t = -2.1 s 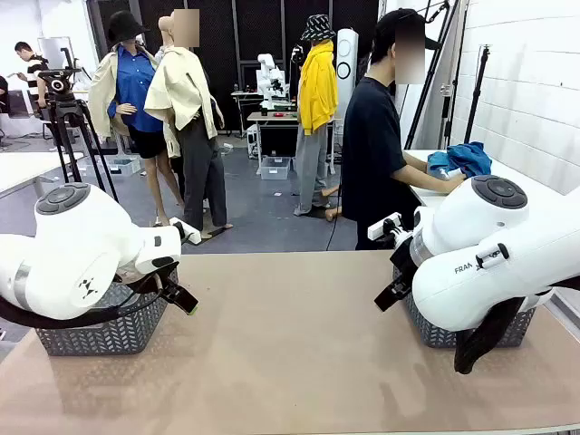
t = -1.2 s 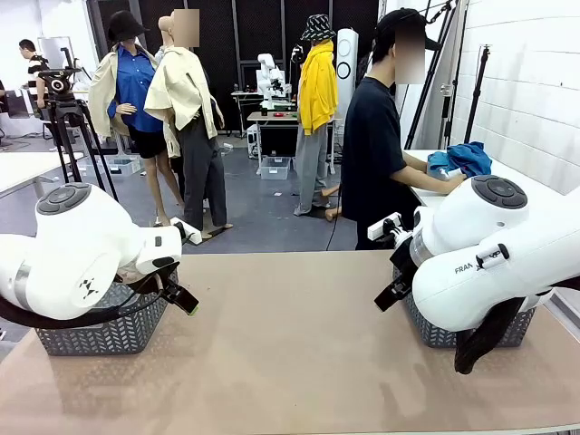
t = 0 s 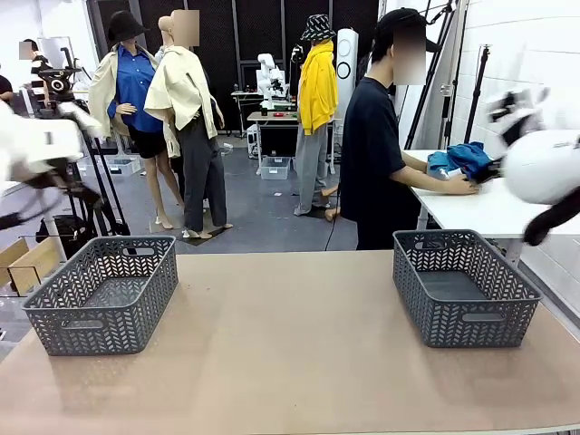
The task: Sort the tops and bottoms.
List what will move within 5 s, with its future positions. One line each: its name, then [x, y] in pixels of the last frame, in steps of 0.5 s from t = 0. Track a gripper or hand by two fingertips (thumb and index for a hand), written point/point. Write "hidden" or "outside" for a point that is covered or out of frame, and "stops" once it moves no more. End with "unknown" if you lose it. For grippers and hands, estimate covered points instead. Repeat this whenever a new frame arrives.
white plastic basket: [456, 178] [455, 176] [431, 176] [401, 177] [372, 178] [330, 183] [313, 199] [304, 212] [293, 225] [283, 238] [282, 234]
dark blue garment: [463, 160] [461, 158] [436, 157] [406, 157] [376, 157] [330, 162] [316, 177] [308, 189] [298, 208] [288, 227] [281, 310]
light blue garment: [446, 164] [444, 162] [420, 163] [390, 166] [361, 169] [319, 171] [301, 185] [294, 197] [285, 214] [276, 231] [276, 293]
white garment: [452, 174] [451, 172] [427, 174] [399, 176] [370, 178] [324, 182] [304, 198] [295, 212] [285, 228] [275, 245] [277, 255]
hand on the left: [464, 176]/[477, 184] [460, 172]/[475, 182] [423, 170]/[438, 181] [378, 168]/[392, 181] [333, 167]/[346, 180] [283, 171]/[293, 182] [262, 182]/[268, 194] [251, 195]/[256, 205] [241, 204]/[243, 218] [232, 214]/[231, 230] [231, 214]/[227, 230]
hand on the right: [435, 162]/[444, 168] [434, 160]/[443, 165] outside outside outside [374, 169]/[369, 184] [367, 187]/[359, 206] [360, 200]/[353, 218] [350, 205]/[348, 222] [341, 209]/[343, 227] [345, 213]/[350, 229]
robot's left gripper: [106, 202]/[73, 181] outside outside stops
robot's right gripper: [505, 169]/[468, 184] outside outside stops

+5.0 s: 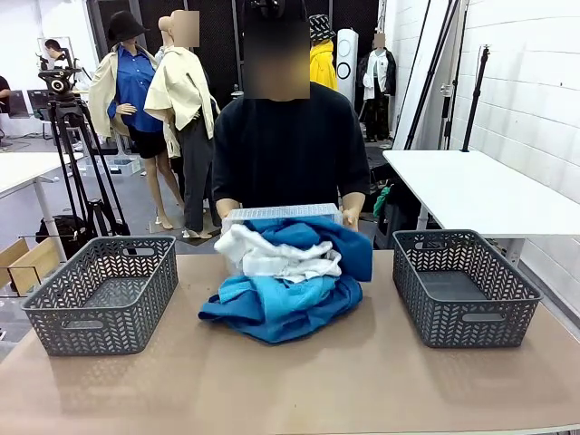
white plastic basket: [282, 234] [283, 249] [285, 257] [279, 217] [276, 206] [272, 195] [286, 192] [304, 190] [323, 188] [378, 177] [429, 172]
blue garment with red label: [306, 246] [302, 268] [299, 281] [299, 276] stops
light blue garment: [276, 293] [277, 305] stops
white garment: [277, 255] [275, 279] [274, 289] [275, 285] stops
hand on the left: [231, 214]/[227, 230] [231, 231]/[221, 249] [233, 242]/[217, 259] [224, 197]/[214, 219] [222, 185]/[223, 204] [221, 172]/[231, 189] [234, 169]/[247, 185] [252, 169]/[264, 185] [269, 169]/[281, 184] [352, 169]/[364, 181] [426, 171]/[437, 179]
hand on the right: [345, 213]/[350, 229] [342, 229]/[353, 252] [340, 237]/[354, 253] [339, 192]/[349, 211] [333, 181]/[336, 198] [327, 169]/[323, 185] [336, 166]/[330, 181] [347, 164]/[343, 179] [359, 163]/[355, 177] [383, 154]/[396, 164] [401, 150]/[420, 158]

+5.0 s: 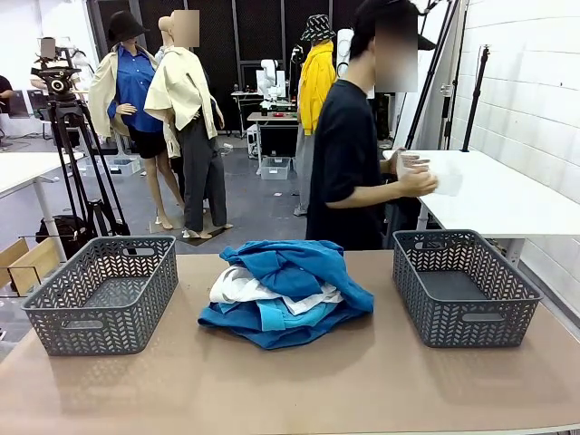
white plastic basket: [429, 172] [453, 176] [463, 184] stops
hand on the left: [426, 171]/[437, 179] [475, 174]/[483, 184] [489, 183]/[494, 190] [477, 189]/[482, 194] [401, 217]/[401, 223] [329, 236]/[325, 242] [279, 238]/[274, 245] [267, 244]/[262, 252] [255, 248]/[250, 256] [242, 251]/[237, 259] [239, 251]/[234, 259]
hand on the right: [401, 150]/[420, 158] [429, 152]/[445, 161] [442, 161]/[458, 169] [449, 160]/[459, 159] [424, 177]/[425, 178] [392, 208]/[393, 216] [372, 236]/[376, 243] [353, 247]/[358, 254] [360, 251]/[365, 258] [350, 252]/[354, 259] [345, 251]/[350, 259]
robot's left gripper: outside outside outside outside outside outside outside outside outside [1, 192]/outside [120, 181]/[100, 170]

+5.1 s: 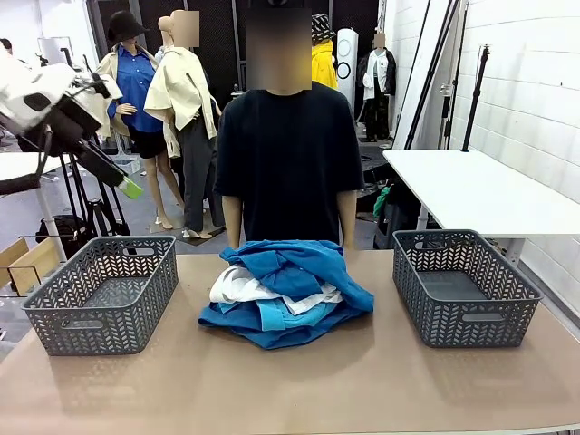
blue garment with red label: [297, 273] [297, 273] [297, 273] [297, 273] [297, 273] [297, 273] [298, 272] [298, 272] [297, 264] [295, 254] [294, 244]
robot's left gripper: [132, 190]/[118, 176] [167, 221]/[167, 200] [169, 216]/[168, 194] [223, 229]/[226, 210] [256, 249]/[258, 230] [268, 266]/[269, 245] [270, 273]/[271, 249] [271, 277]/[272, 253] [274, 268]/[274, 256] [275, 263]/[275, 262] [272, 218]/[272, 217]

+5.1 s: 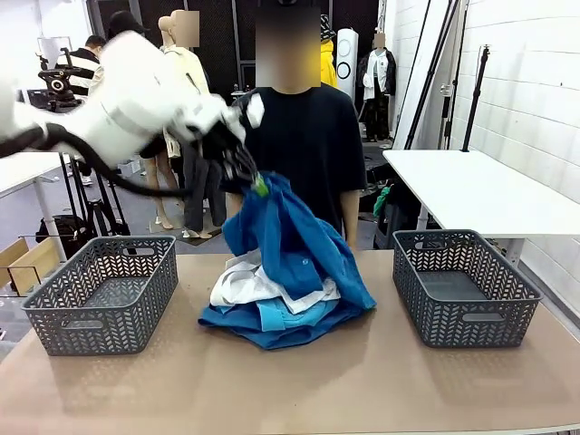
blue garment with red label: [294, 242] [266, 156] [249, 109] [255, 109] [260, 110] [263, 112] [253, 115] [234, 103] [216, 91] [193, 88] [166, 91]
hand on the left: [242, 251]/[237, 259] [244, 251]/[239, 259] [252, 248]/[243, 256] [204, 227]/[201, 241] [157, 205]/[158, 225] [117, 189]/[122, 213] [109, 195]/[115, 218] [116, 192]/[122, 215] [122, 189]/[128, 212] [127, 186]/[132, 209] [129, 184]/[134, 206]
robot's left gripper: [268, 195]/[268, 193] [248, 49]/[248, 47] outside outside outside outside outside outside outside outside outside

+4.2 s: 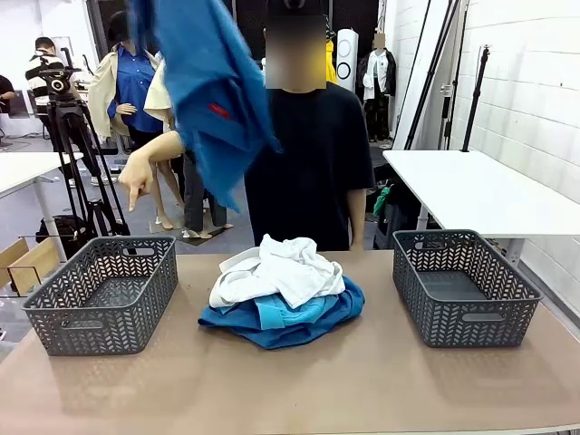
blue garment with red label: [208, 86] [182, 89] [156, 93] [143, 96] [170, 103] [138, 126] [103, 201] [91, 240] [94, 255] [96, 269] [89, 278]
hand on the left: [125, 188]/[130, 211] [128, 185]/[133, 208] stops
robot's left gripper: outside outside outside outside outside outside [58, 85]/[57, 82] [83, 134]/[82, 131] [89, 144]/[88, 142] [101, 203]/[101, 202] [70, 234]/[70, 232]

